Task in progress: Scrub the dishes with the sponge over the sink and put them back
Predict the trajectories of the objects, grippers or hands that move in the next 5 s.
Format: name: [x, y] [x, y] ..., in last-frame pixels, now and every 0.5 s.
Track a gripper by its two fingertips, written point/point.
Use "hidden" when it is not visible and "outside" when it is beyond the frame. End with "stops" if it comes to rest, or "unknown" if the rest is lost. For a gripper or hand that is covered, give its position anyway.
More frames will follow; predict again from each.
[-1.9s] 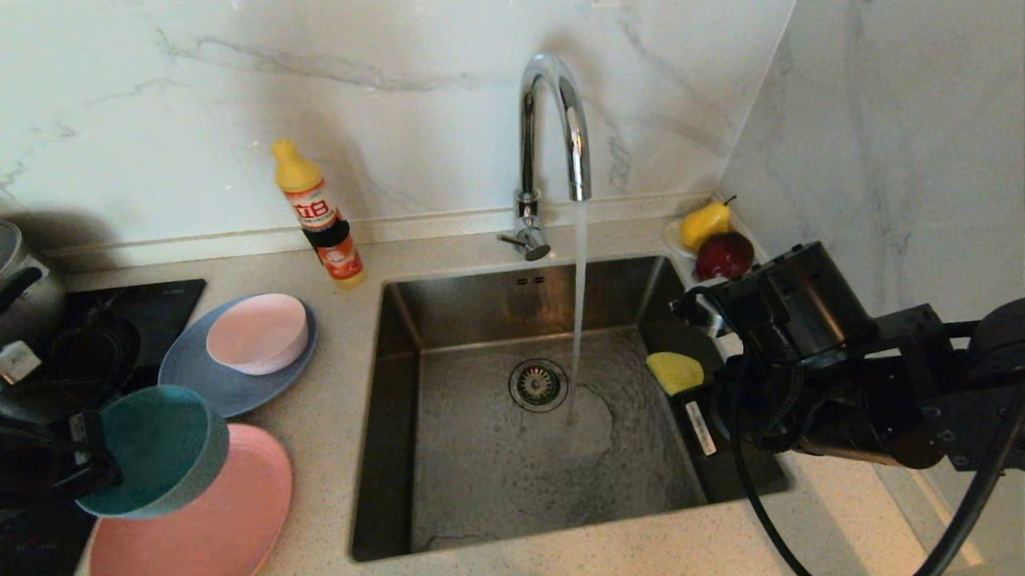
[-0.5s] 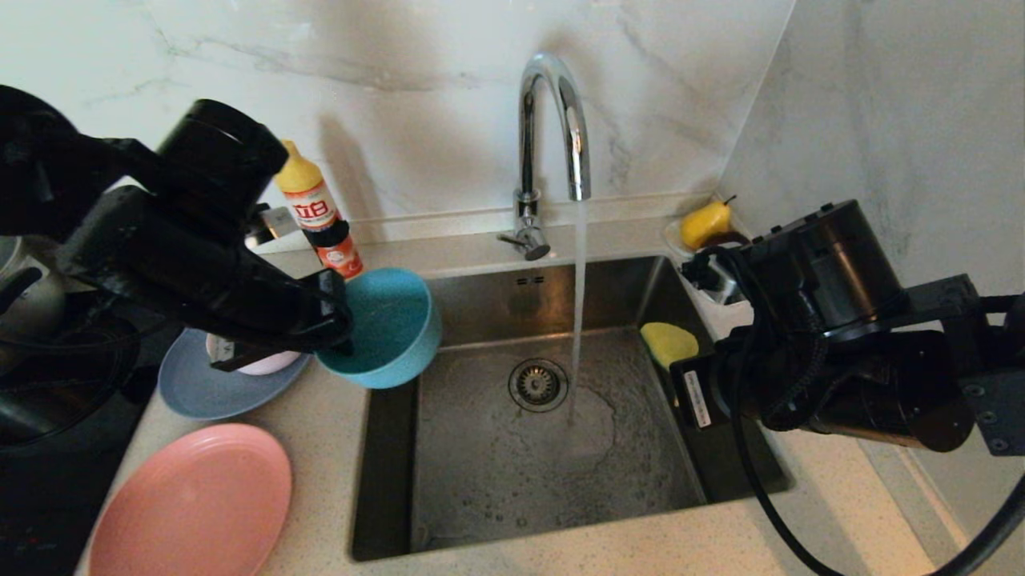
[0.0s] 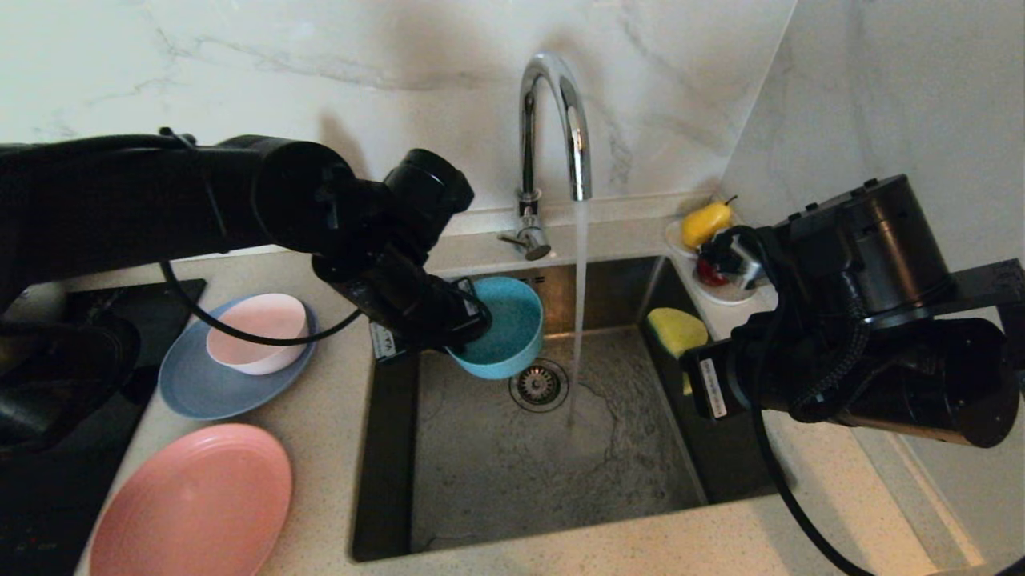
teal bowl: [493, 328] [540, 355] [552, 353] [561, 348] [570, 344] [570, 347] [569, 347] [518, 328] [471, 273] [453, 213] [448, 183]
yellow and green sponge: [684, 347] [699, 334] [704, 329] [709, 325] [714, 322] [714, 309] [717, 307] [721, 320] [715, 342] [701, 365] [694, 382]
robot's left gripper: [454, 350]/[456, 349] [500, 372]/[502, 372] [522, 371]/[524, 370] [537, 354]/[538, 354] [533, 359]/[534, 358] [531, 362]/[533, 361] [530, 361]/[532, 361] [478, 345]/[480, 345] [418, 283]/[420, 282] [409, 202]/[412, 202] [406, 169]/[409, 169]
robot's right gripper: [693, 361]/[694, 361] [708, 349]/[710, 348] [727, 341]/[729, 341] [724, 336]/[726, 336] [725, 335]/[727, 335] [724, 323]/[726, 323] [726, 320]/[728, 320] [733, 330]/[735, 330] [731, 352]/[732, 352] [712, 379]/[714, 378] [707, 394]/[708, 393]

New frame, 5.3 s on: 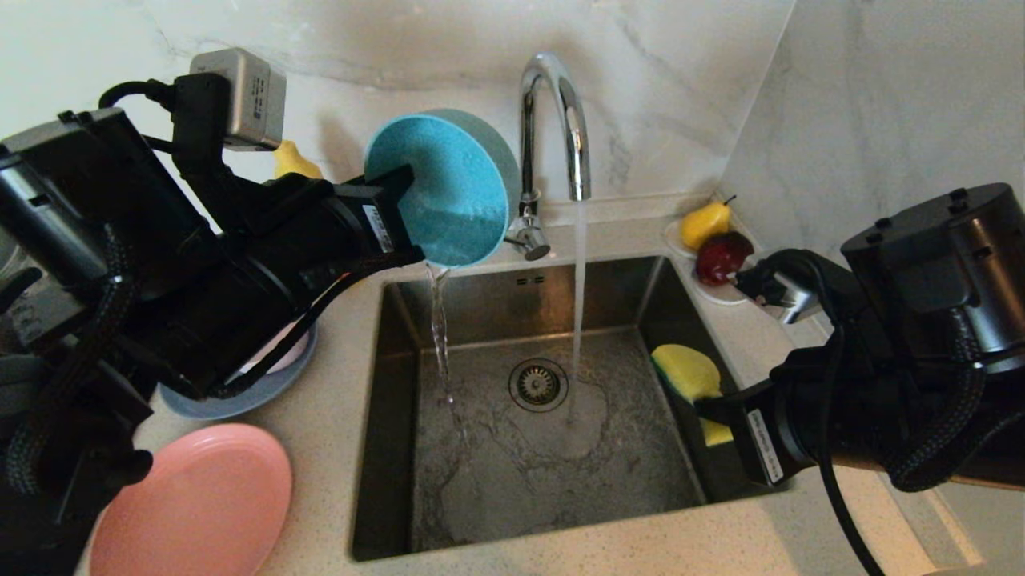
teal bowl: [442, 187] [443, 223] [440, 250] [447, 322] [484, 390] [528, 389] [543, 366] [542, 366] [565, 389] [562, 395] [545, 396]
yellow and green sponge: [694, 392] [688, 403] [685, 410] [684, 390] [666, 387] [634, 417] [602, 399] [595, 366] [588, 360] [594, 354] [580, 360]
robot's left gripper: [400, 174]/[403, 174] [405, 211]/[407, 211] [396, 217]/[399, 218] [417, 301]/[419, 302] [444, 375]/[447, 376] [490, 355]/[493, 356] [497, 346]/[499, 346] [496, 348]/[499, 349] [515, 369]/[517, 370] [511, 370]/[513, 371] [489, 367]/[491, 367]
robot's right gripper: [706, 404]/[708, 403] [702, 410]/[704, 410] [697, 423]/[699, 422] [698, 394]/[700, 394] [674, 388]/[675, 387] [646, 439]/[648, 438] [593, 418]/[595, 417] [600, 371]/[601, 371] [583, 351]/[585, 351] [588, 342]/[589, 342] [587, 351]/[588, 351]

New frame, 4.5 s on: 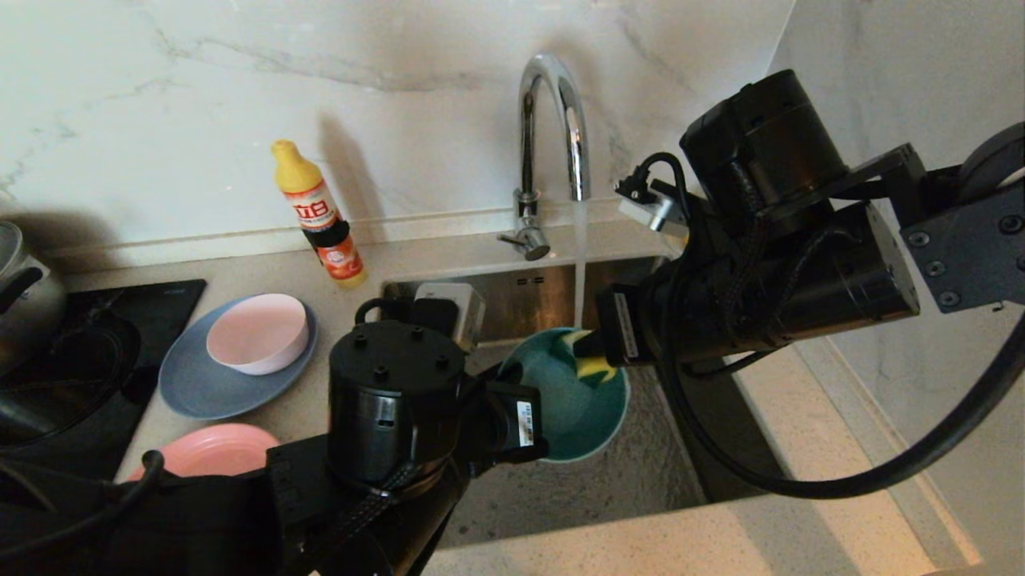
teal bowl: [562, 395] [544, 396] [535, 367] [529, 341] [525, 334] [521, 337] [518, 339] [515, 345] stops
yellow and green sponge: [594, 354] [579, 361] [553, 385] [540, 386] [541, 368] [547, 341] [553, 314] [547, 314] [530, 336] [543, 347] [543, 324]
robot's left gripper: [509, 370]/[512, 370] [488, 367]/[491, 367] [486, 343]/[488, 343] [477, 316]/[479, 316] [475, 303]/[477, 303] [468, 312]/[470, 313] [461, 310]/[464, 310] [459, 318]/[462, 318] stops
robot's right gripper: [589, 343]/[591, 343] [586, 352]/[587, 352] [553, 389]/[555, 389] [543, 395]/[545, 395] [533, 381]/[535, 381] [553, 334]/[555, 334] [564, 303]/[565, 303] [554, 300]/[556, 300] [522, 335]/[524, 335] [547, 352]/[548, 352] [548, 328]/[550, 329]

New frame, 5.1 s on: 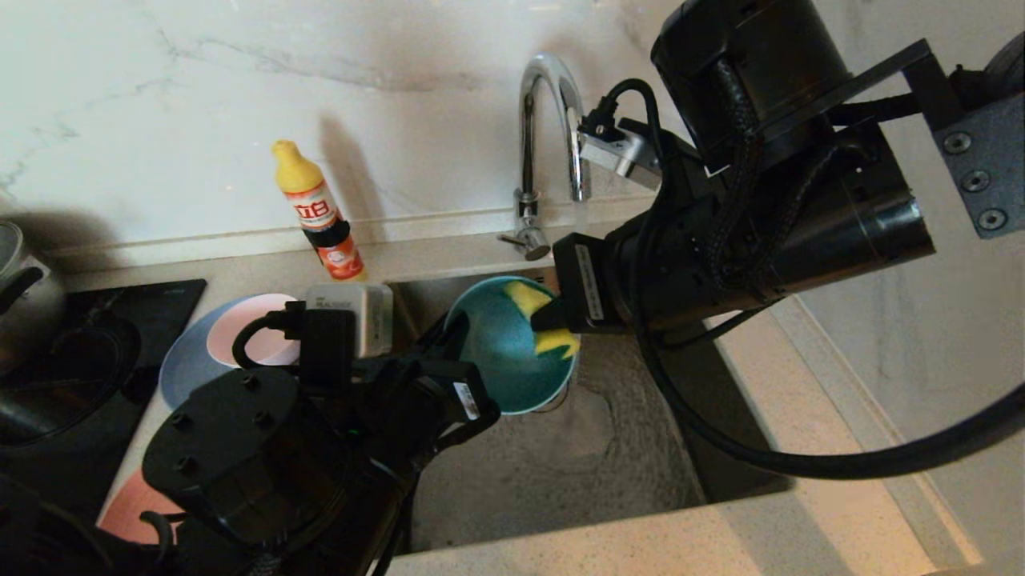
teal bowl: [511, 346] [511, 346] [511, 346] [512, 346] [512, 346] [513, 345] [514, 342] [511, 340] [504, 341] [497, 362] [506, 376]
yellow and green sponge: [543, 318] [528, 350] [520, 364] [524, 350] [529, 337] [527, 349] [548, 336] [577, 306] [618, 291] [683, 283] [732, 285]
robot's left gripper: [455, 319]/[458, 319] [456, 318]/[458, 318] [456, 317]/[458, 317] [457, 319]/[459, 319] [457, 321]/[459, 321] [458, 320]/[460, 320] [457, 316]/[459, 316] [456, 314]/[458, 314] [449, 314]/[451, 314] [445, 339]/[448, 339] [457, 358]/[459, 358]
robot's right gripper: [543, 319]/[545, 320] [520, 352]/[522, 352] [531, 368]/[533, 368] [556, 325]/[557, 326] [541, 316]/[543, 317] [523, 357]/[524, 357] [555, 339]/[557, 339] [596, 298]/[597, 299] [621, 293]/[623, 293] [692, 281]/[694, 281] [737, 283]/[739, 283]

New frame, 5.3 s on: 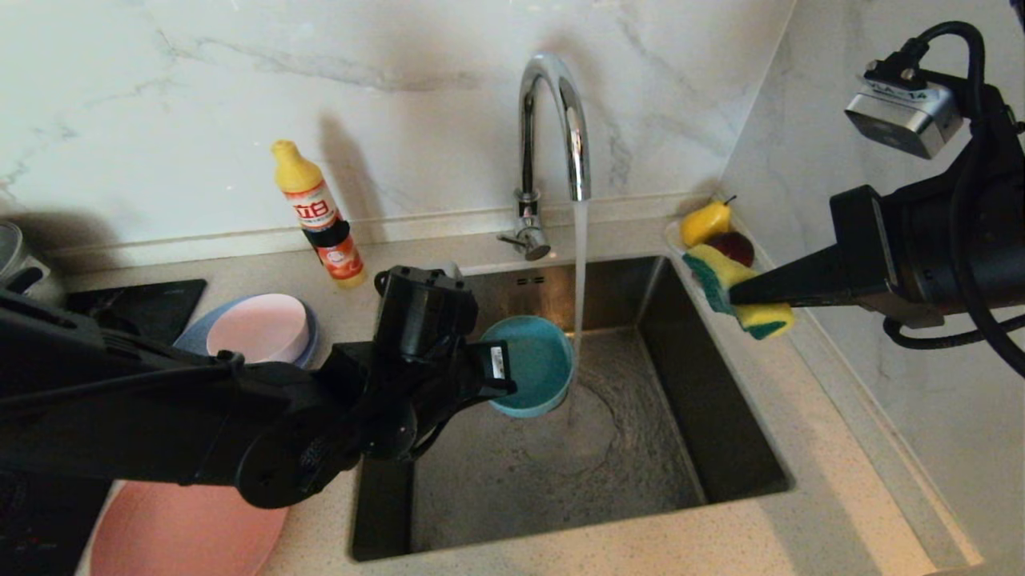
teal bowl: [525, 366] [551, 369] [557, 360] [559, 348] [556, 346] [551, 353] [536, 356] [493, 328] [428, 265] [398, 205] [371, 152]
yellow and green sponge: [738, 293] [735, 302] [725, 310] [716, 316] [708, 318] [704, 320] [707, 320] [715, 316] [723, 310] [725, 321] [723, 330]
robot's left gripper: [481, 353]/[483, 353] [510, 356]/[511, 356] [513, 355]/[514, 355] [517, 337]/[518, 337] [518, 338]/[520, 338] [512, 345]/[513, 345] [509, 345]/[511, 345] [448, 326]/[450, 325] [376, 253]/[377, 253] [334, 173]/[336, 172] [320, 148]/[322, 147]
robot's right gripper: [741, 293]/[743, 294] [740, 305]/[741, 306] [729, 315]/[730, 316] [720, 320]/[721, 320] [713, 321]/[715, 321] [710, 322]/[711, 322] [709, 324]/[710, 325] [725, 318]/[726, 318] [728, 311]/[730, 312] [732, 325]/[734, 325] [726, 333]/[727, 333]

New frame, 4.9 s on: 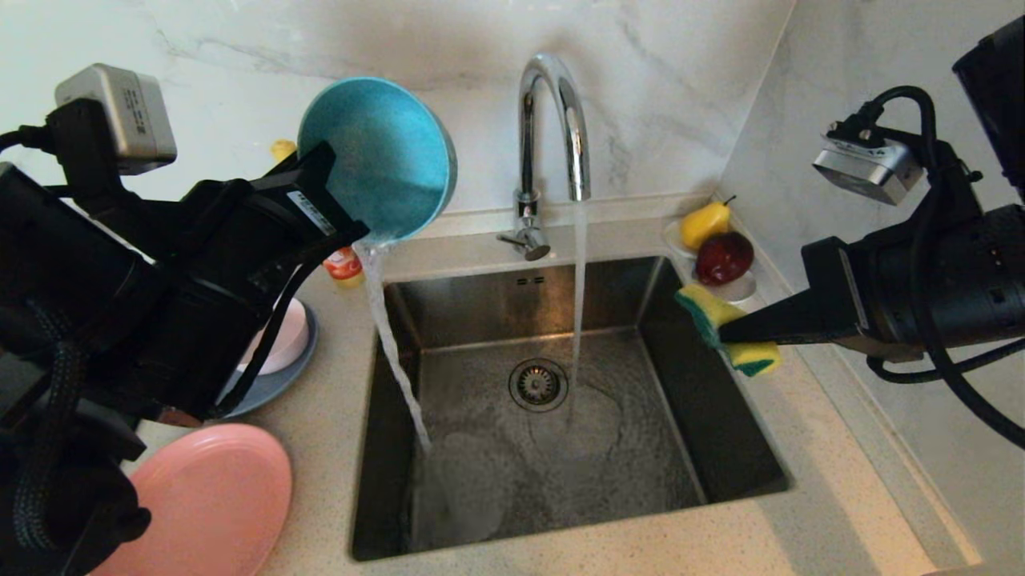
teal bowl: [376, 160] [344, 110] [308, 57] [276, 36] [277, 147] [279, 257] [225, 310] [102, 298] [57, 327] [57, 350] [58, 356]
yellow and green sponge: [727, 330] [719, 331] [714, 333] [709, 334] [720, 348] [731, 361] [736, 373] [733, 383] [731, 392] [724, 390] [720, 392]
robot's left gripper: [320, 153]/[322, 152] [308, 108]/[310, 107] [240, 39]/[243, 38] outside [286, 139]/[288, 139] [309, 320]/[310, 320] [174, 305]/[176, 304] [29, 320]/[31, 319] outside [4, 373]/[5, 371] [10, 393]/[11, 392]
robot's right gripper: [731, 332]/[732, 333] [721, 328]/[722, 329] [718, 335]/[719, 336] [713, 337]/[714, 337] [718, 334]/[719, 335] [737, 345]/[738, 345] [740, 377]/[742, 377] [737, 389]/[738, 389] [736, 397]/[737, 397] [728, 392]/[729, 392] [727, 398]/[728, 398]

